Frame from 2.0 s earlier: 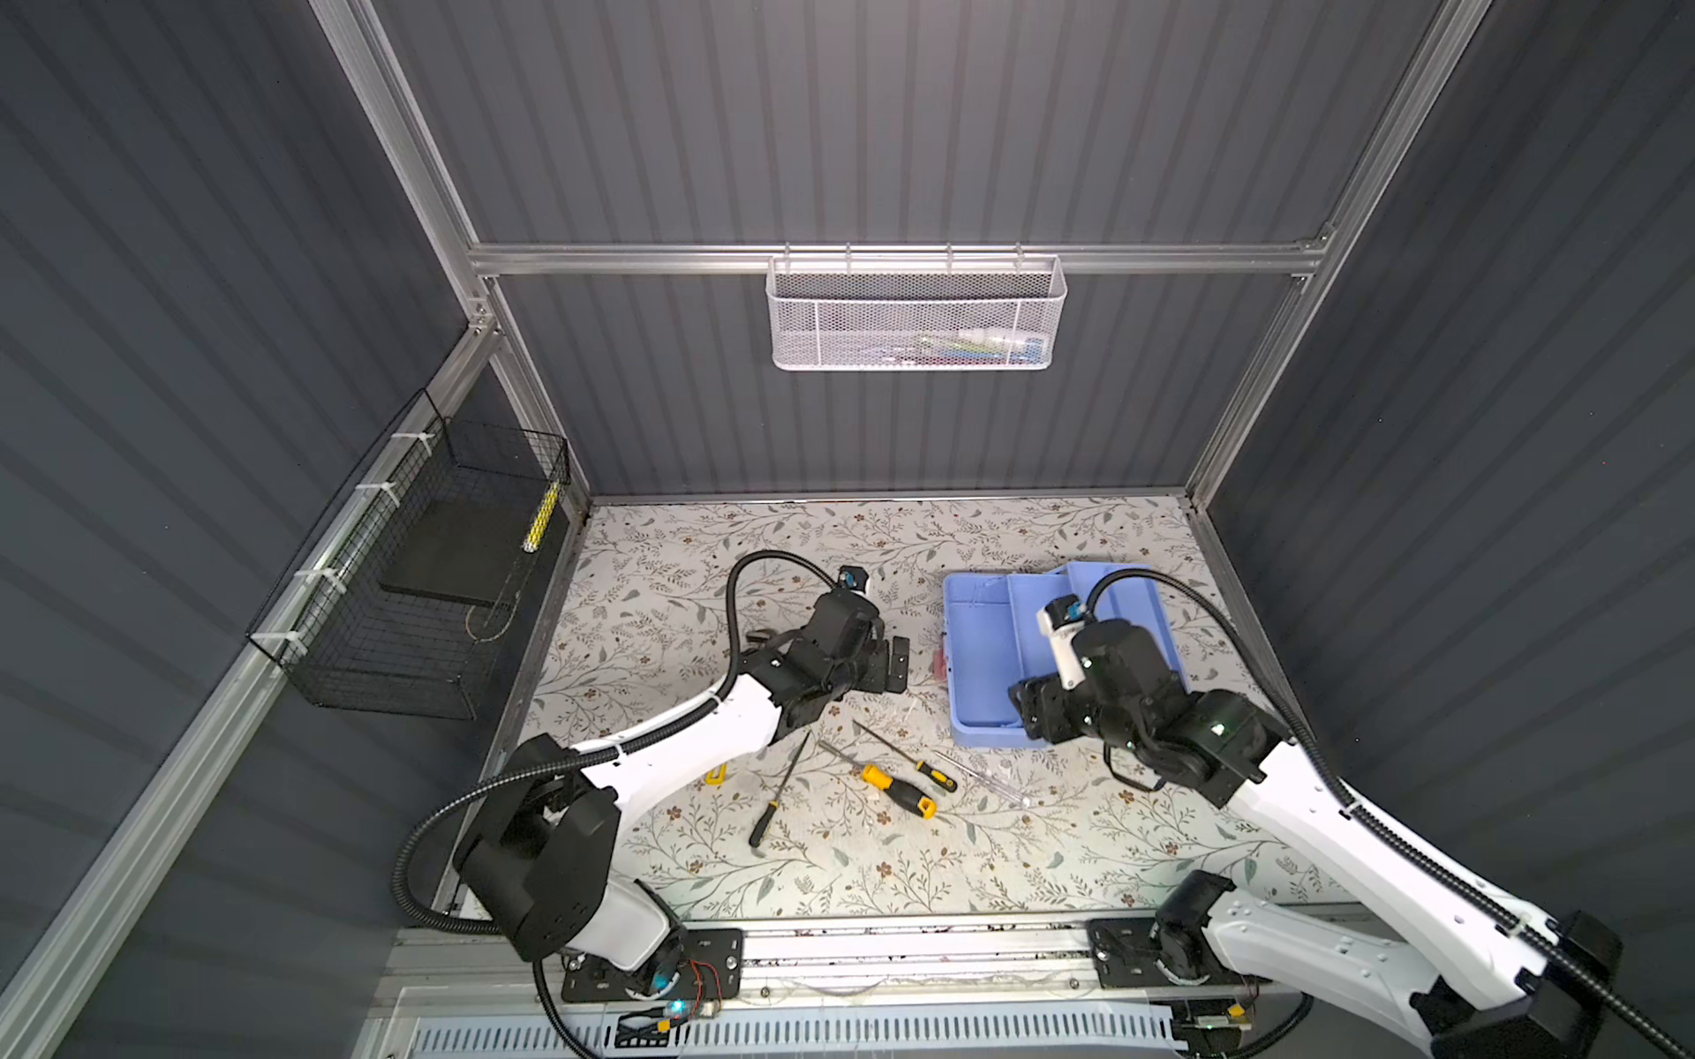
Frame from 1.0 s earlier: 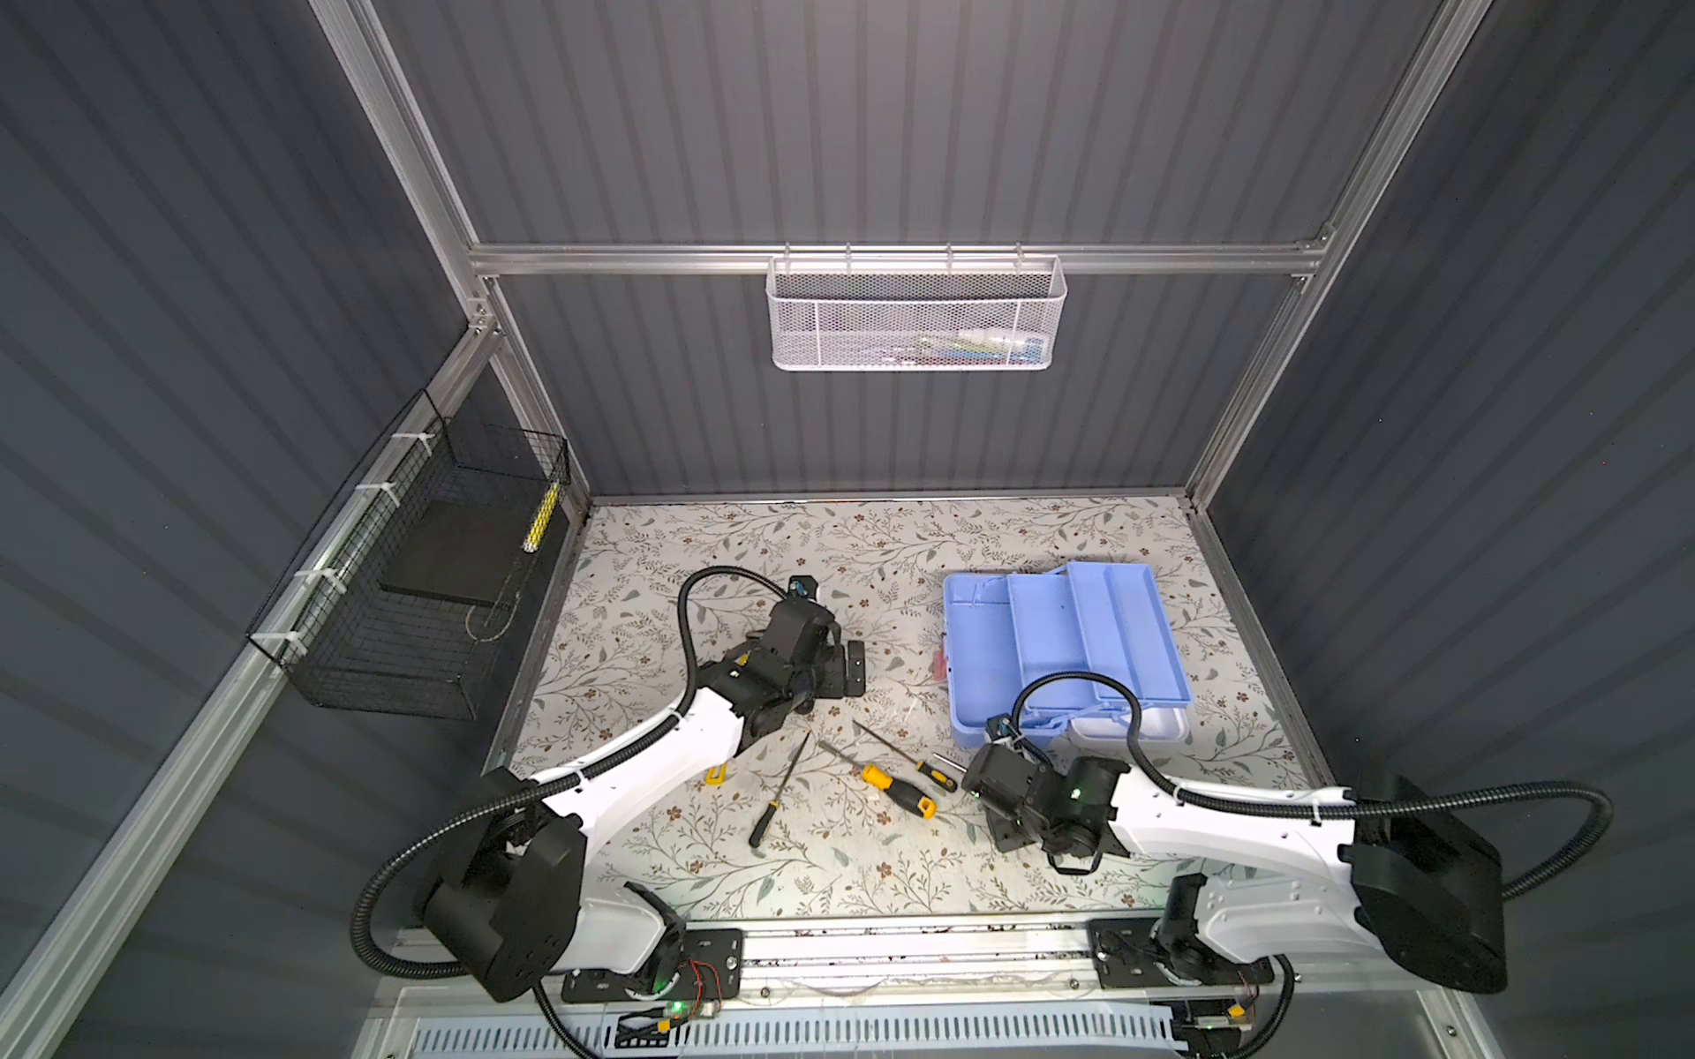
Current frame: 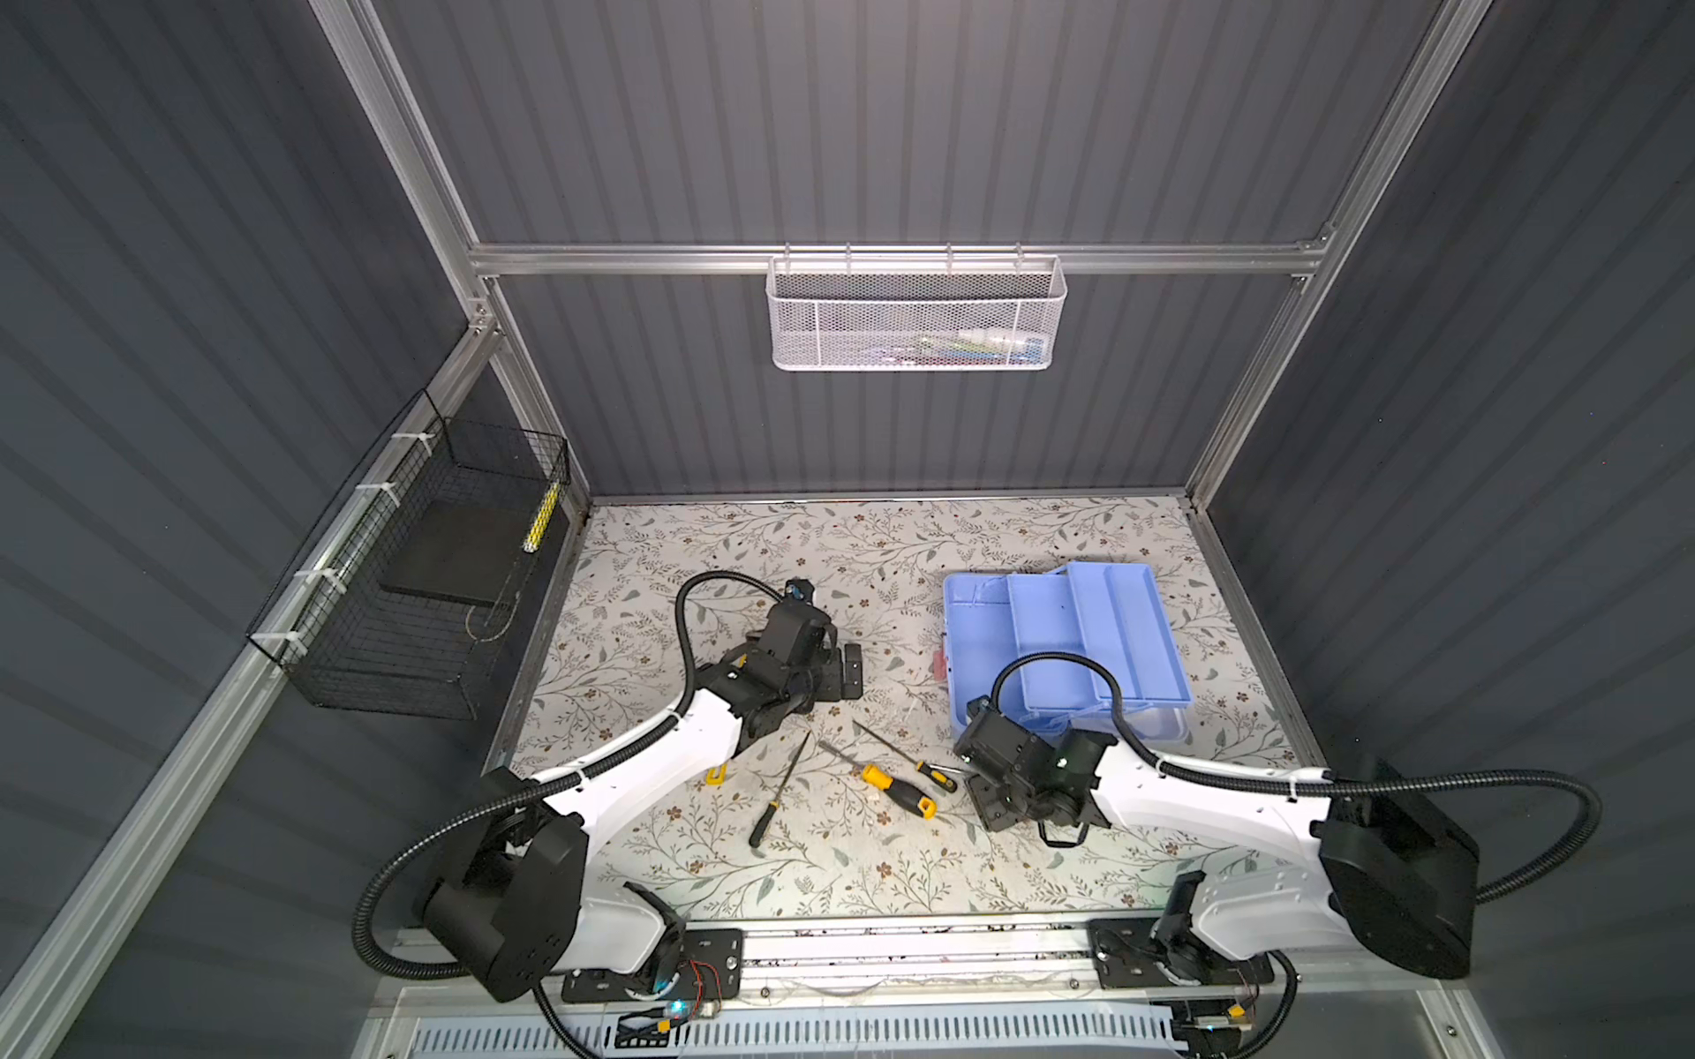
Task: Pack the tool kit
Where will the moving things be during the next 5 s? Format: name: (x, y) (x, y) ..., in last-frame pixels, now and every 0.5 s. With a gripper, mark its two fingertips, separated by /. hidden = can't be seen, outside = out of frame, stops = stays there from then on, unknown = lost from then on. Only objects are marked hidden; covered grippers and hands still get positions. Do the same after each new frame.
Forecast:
clear-handled screwdriver: (988, 778) hidden hidden (972, 770) (961, 759) (957, 706) (1038, 620) (1147, 622) (1138, 633) (1128, 643) (1128, 643)
robot's left gripper: (793, 660)/(858, 661) (790, 659)/(855, 659) (785, 667)/(850, 666) (768, 667)/(833, 661) (743, 675)/(809, 665) (716, 689)/(782, 672) (677, 710)/(741, 683) (667, 716)/(731, 688) (662, 715)/(727, 687) (657, 715)/(721, 686) (667, 723)/(716, 703)
robot's right gripper: (975, 792)/(1013, 775) (974, 792)/(1013, 775) (971, 796)/(995, 786) (970, 789)/(979, 785) (961, 786)/(970, 782) (940, 739)/(948, 734) (1032, 653)/(1042, 650) (1137, 631)/(1148, 631) (1141, 642)/(1152, 642) (1127, 637)/(1182, 638) (1129, 616)/(1193, 621)

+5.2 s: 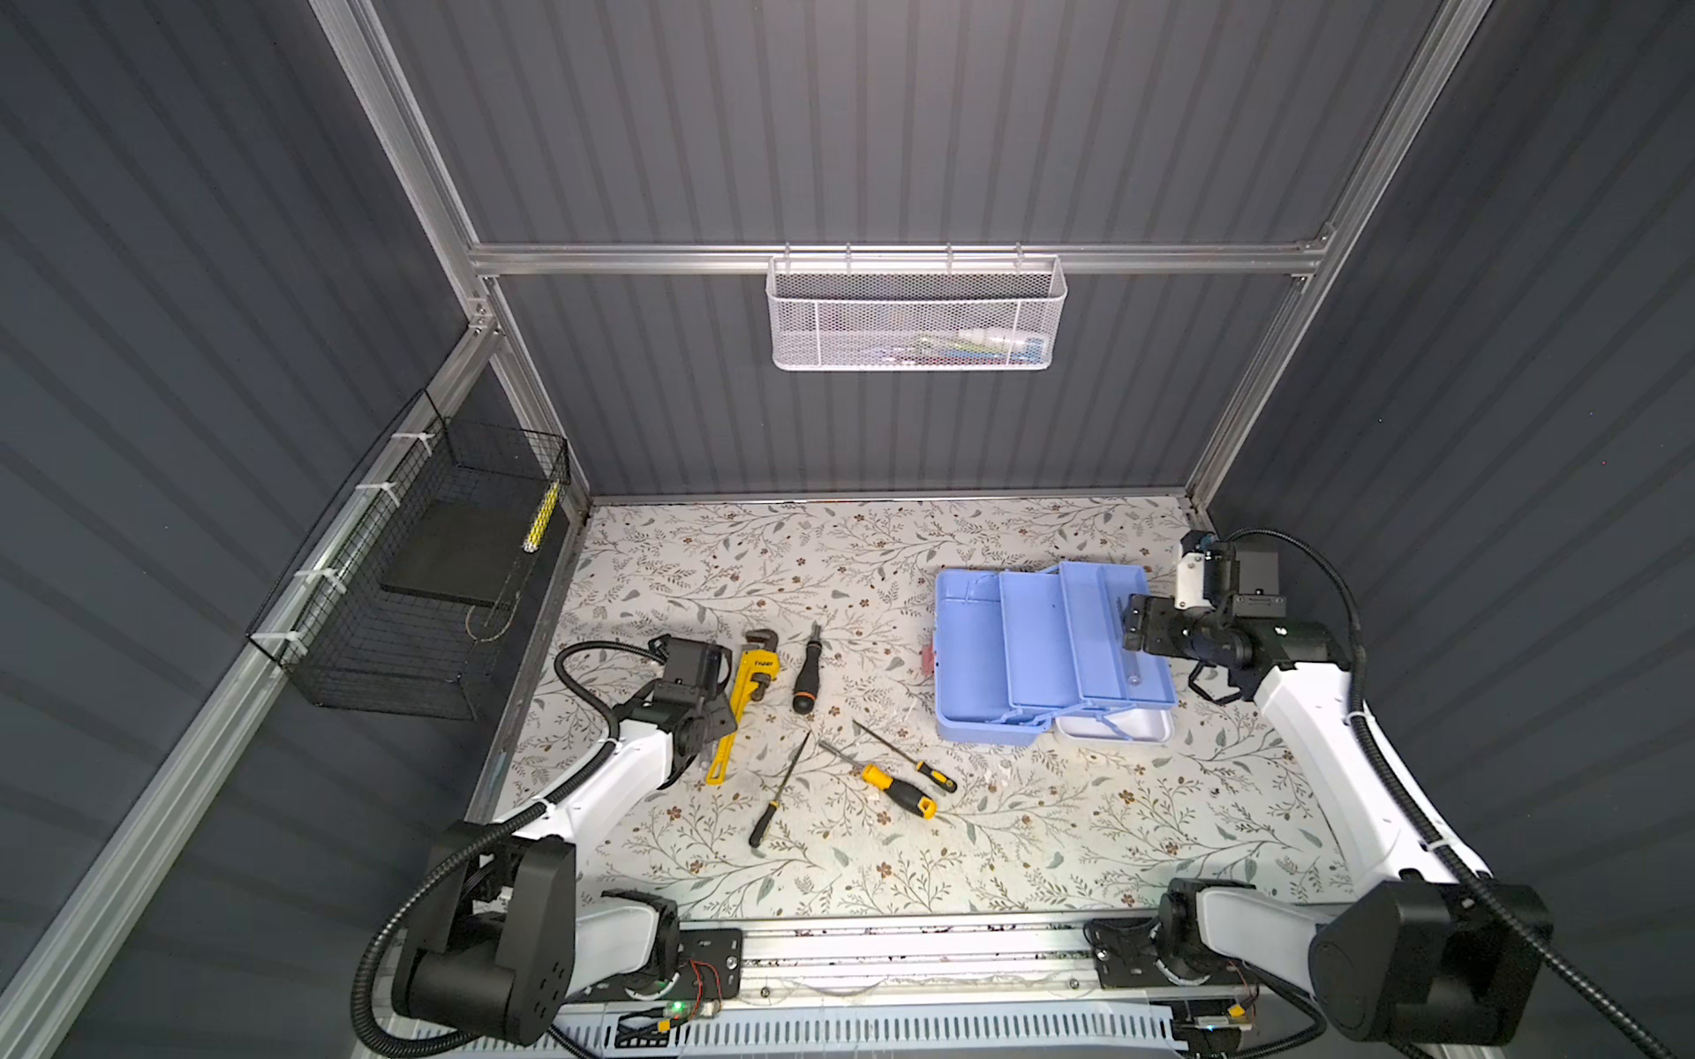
clear-handled screwdriver: hidden hidden hidden hidden (781, 641) (892, 634) (945, 630) (961, 633) (988, 639) (1066, 637) (1124, 623)
robot's left gripper: (676, 726)/(715, 710) (692, 738)/(716, 728) (706, 735)/(716, 731) (709, 721)/(719, 717) (777, 666)/(787, 664) (912, 656)/(922, 657) (946, 653)/(955, 654) (965, 656)/(974, 658) (962, 655)/(987, 658) (892, 645)/(955, 653) (837, 660)/(901, 664)
robot's right gripper: (1126, 614)/(1191, 620) (1126, 610)/(1192, 617) (1125, 609)/(1192, 616) (1107, 605)/(1164, 612) (1013, 601)/(1058, 603) (948, 621)/(980, 626) (950, 615)/(968, 619) (957, 619)/(966, 621) (968, 620)/(970, 620) (1078, 610)/(1080, 611) (1129, 612)/(1131, 612)

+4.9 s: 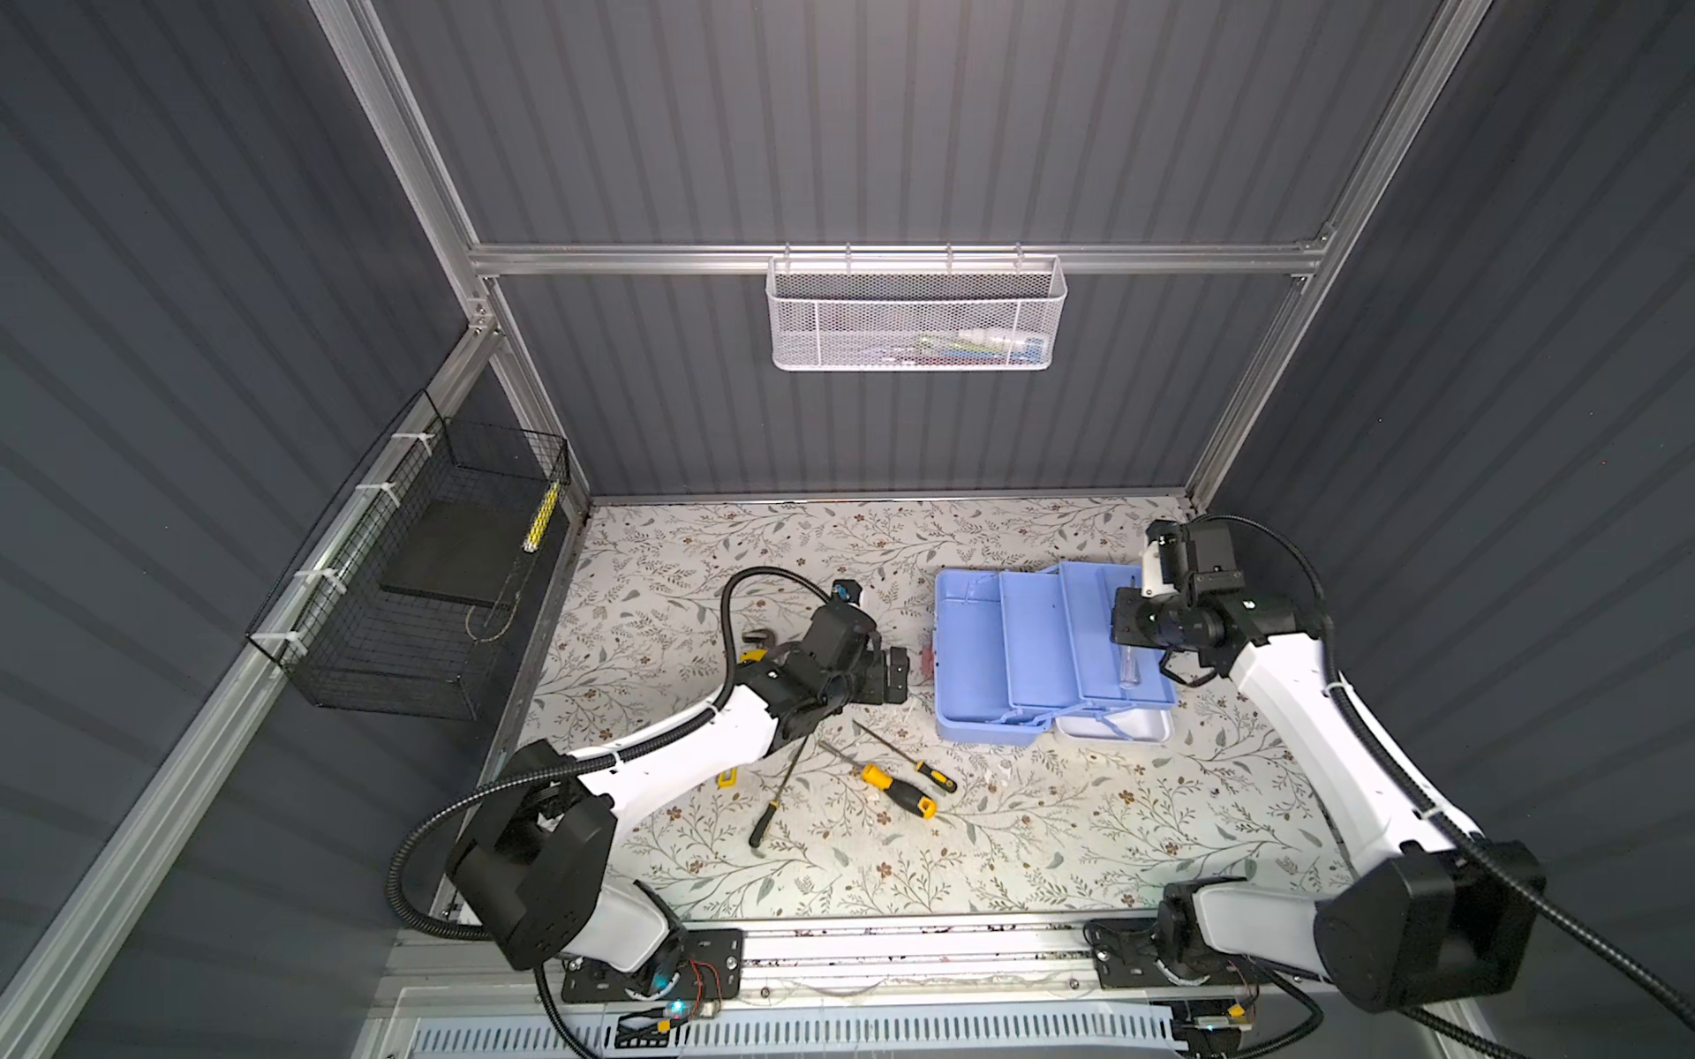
robot's left gripper: (844, 660)/(908, 665) (822, 666)/(887, 668) (819, 668)/(884, 671) (807, 669)/(872, 672) (778, 708)/(843, 711) (751, 743)/(815, 743) (751, 787)/(798, 783) (763, 800)/(792, 798) (776, 795)/(794, 793) (789, 791)/(792, 791) (798, 777)/(800, 777)
robot's right gripper: (1127, 612)/(1129, 612) (1151, 624)/(1153, 624) (1145, 624)/(1147, 624) (1117, 618)/(1165, 618) (1090, 615)/(1149, 618) (1040, 627)/(1100, 622) stops

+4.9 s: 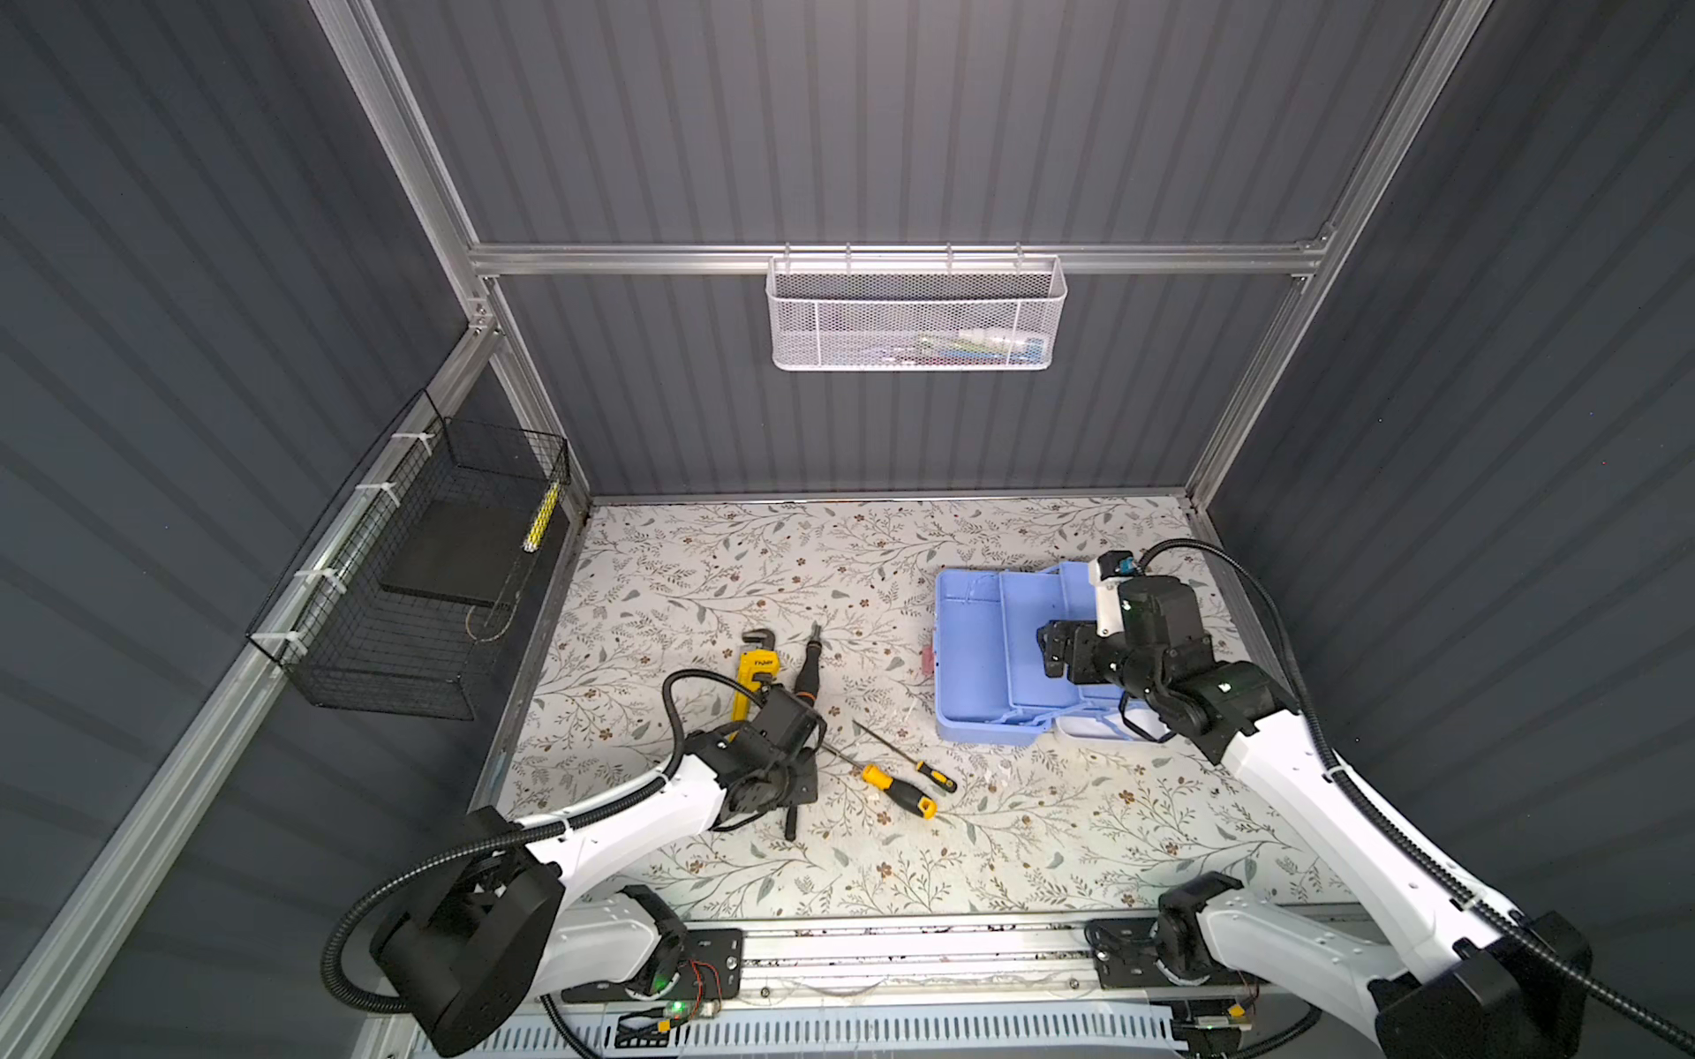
thin black and yellow screwdriver: (795, 778) (832, 715) (953, 609) (1015, 613) (1033, 629) (1052, 644) stops
robot's left gripper: (795, 782)/(798, 781) (831, 718)/(834, 718) (954, 613)/(956, 612) (1039, 611)/(1040, 610) (1040, 618)/(1054, 616) (1009, 622)/(1053, 619) (932, 627)/(994, 630) (816, 642)/(878, 632) (774, 659)/(837, 644) stops
robot's right gripper: (1039, 631)/(1100, 629) (1041, 638)/(1102, 636) (1050, 643)/(1115, 643) (1070, 647)/(1136, 652) (1073, 650)/(1139, 657) (1069, 653)/(1128, 659) (1003, 680)/(1043, 669) (933, 746)/(959, 727) (920, 764)/(938, 748) (925, 777)/(938, 765) (926, 781)/(937, 771)

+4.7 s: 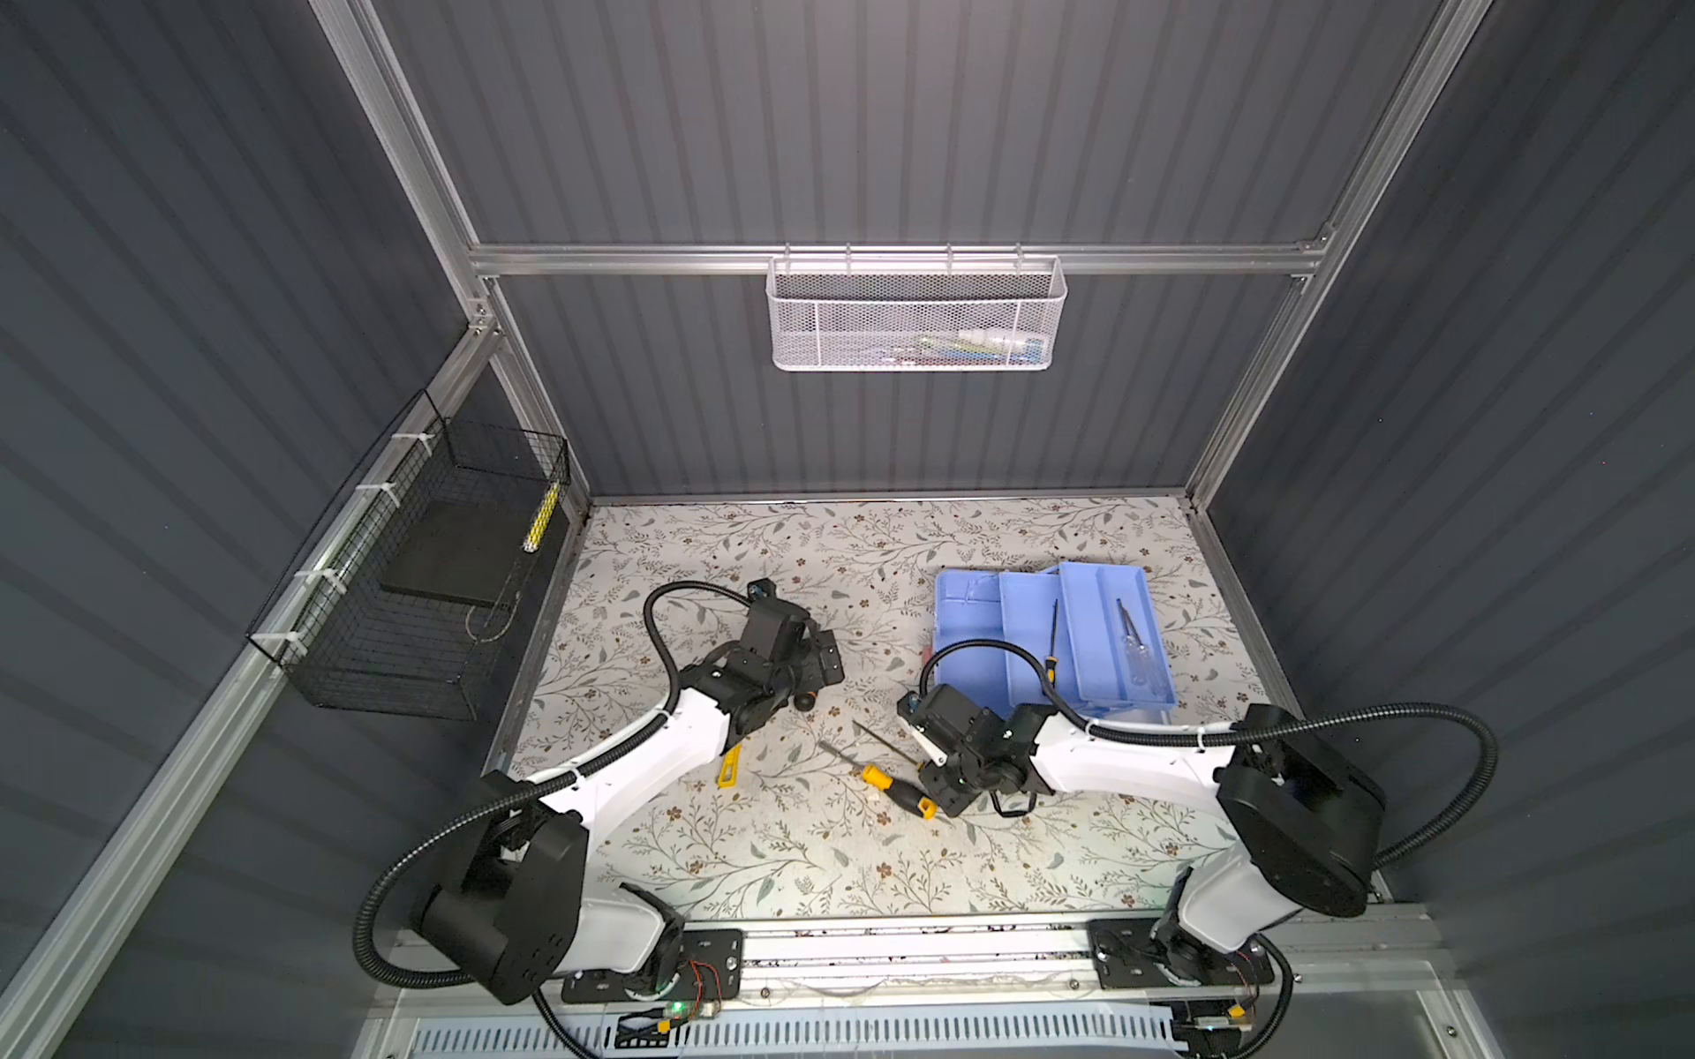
blue plastic toolbox: (1054, 651) (1054, 651) (1054, 651) (1054, 651) (1054, 651) (1054, 651) (1054, 651) (1054, 652) (1051, 654) (1022, 667) (1022, 667)
thin black and yellow screwdriver: (1054, 646) (1054, 646) (1054, 646) hidden hidden hidden hidden hidden (1046, 651) (1017, 665) (1017, 665)
thin black and yellow screwdriver: (906, 757) (912, 726) (919, 695) (969, 664) (1032, 640) (1027, 650) (1025, 654) (1025, 654) (1025, 654) (996, 670) (996, 670)
robot's right gripper: (928, 780)/(941, 768) (927, 778)/(935, 771) (919, 748)/(926, 741) (993, 679)/(1001, 676) (1037, 670)/(1046, 669) (1025, 670)/(1043, 669) (1004, 659)/(1051, 657) (950, 687)/(1002, 664) (894, 753)/(936, 713) (870, 773)/(907, 731) (895, 768)/(925, 735)

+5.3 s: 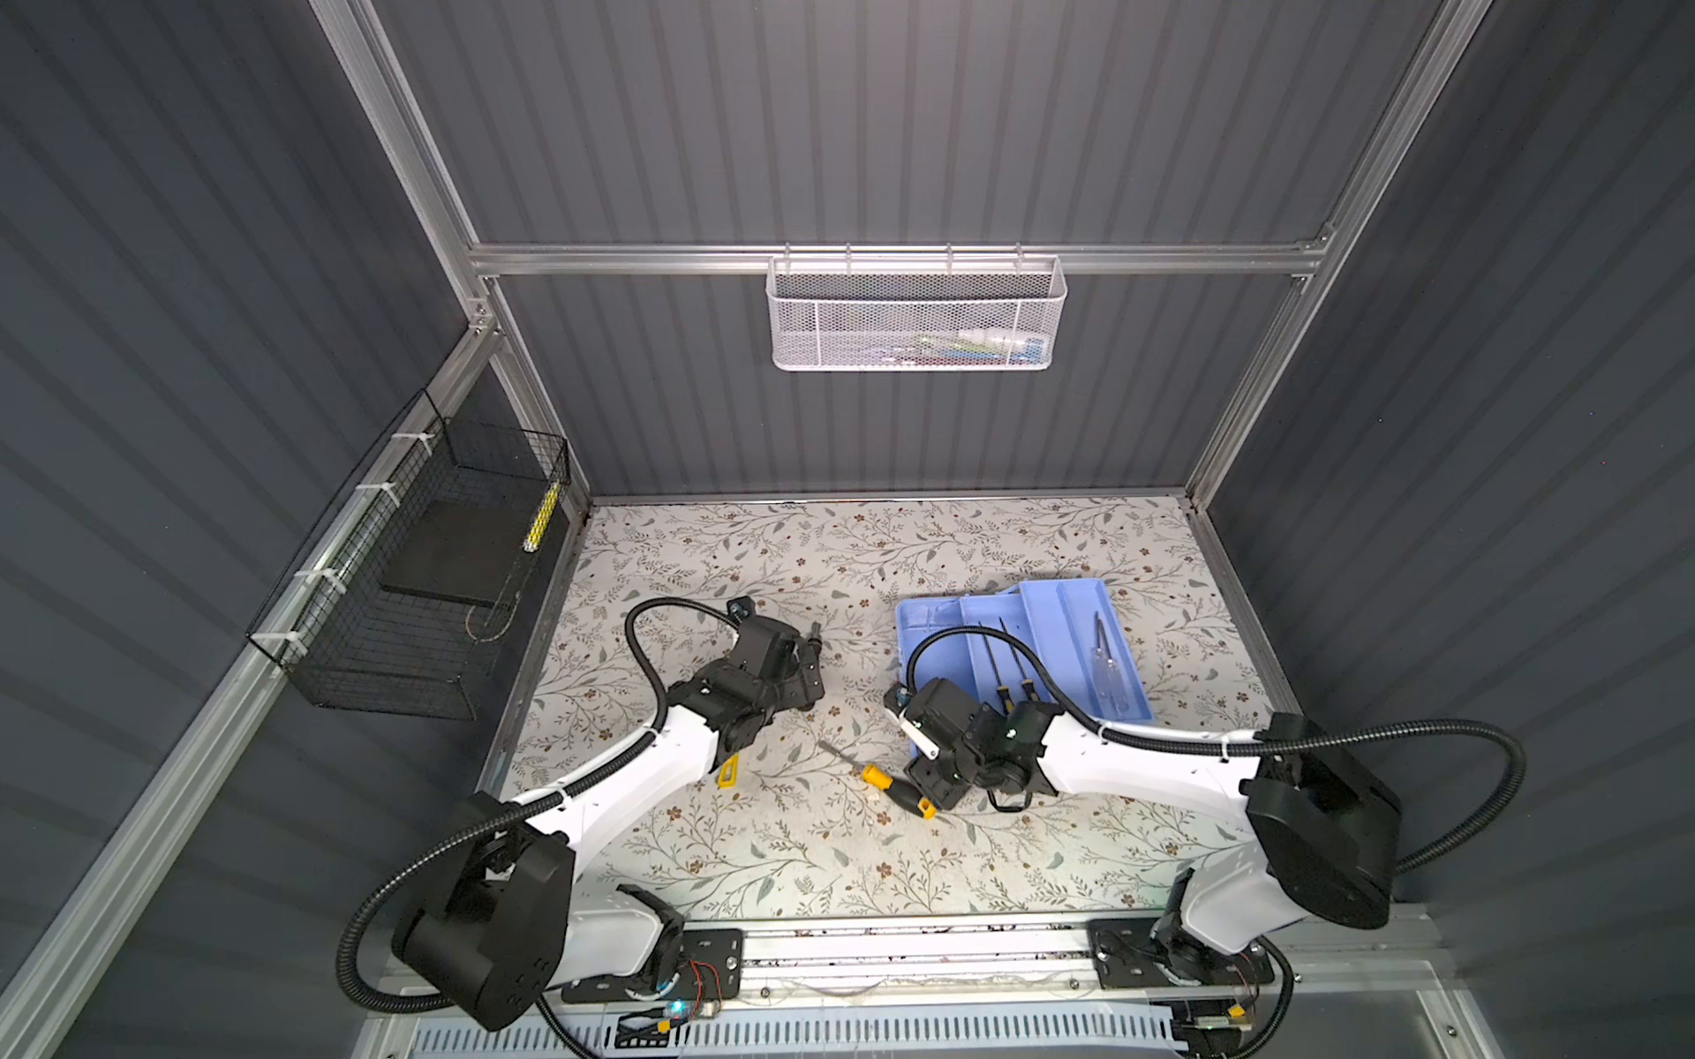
thick black screwdriver: (808, 670) (808, 670) (808, 670) hidden (824, 662) (858, 643) (911, 672) (927, 670) (929, 666) (949, 661) (1021, 655)
robot's left gripper: (743, 681)/(808, 665) (751, 687)/(814, 673) (768, 676)/(828, 669) (788, 684)/(832, 681) (808, 682)/(829, 681) (847, 667)/(867, 667) (894, 692)/(915, 694) (913, 694)/(933, 697) (915, 693)/(935, 696) (888, 682)/(947, 690) (850, 686)/(915, 690)
robot's right gripper: (910, 773)/(936, 745) (912, 770)/(950, 734) (904, 734)/(955, 697) (918, 723)/(975, 690) (929, 711)/(988, 686) (936, 686)/(989, 677) (919, 662)/(961, 660) (914, 651)/(939, 653) (912, 645)/(923, 648) (934, 639)/(945, 642) (1015, 626)/(1029, 627)

